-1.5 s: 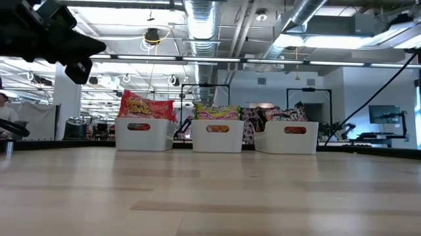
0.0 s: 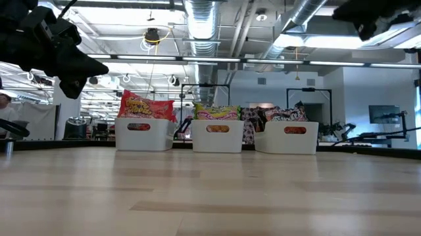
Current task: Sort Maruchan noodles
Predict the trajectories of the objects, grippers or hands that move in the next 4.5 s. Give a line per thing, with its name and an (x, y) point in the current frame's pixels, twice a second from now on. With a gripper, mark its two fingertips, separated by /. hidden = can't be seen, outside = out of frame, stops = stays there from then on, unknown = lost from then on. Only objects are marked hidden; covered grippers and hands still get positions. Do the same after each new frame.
robot's right gripper: (333, 7)/(331, 12) (346, 32)/(343, 37) (343, 52)/(340, 57) (339, 74)/(336, 79) stops

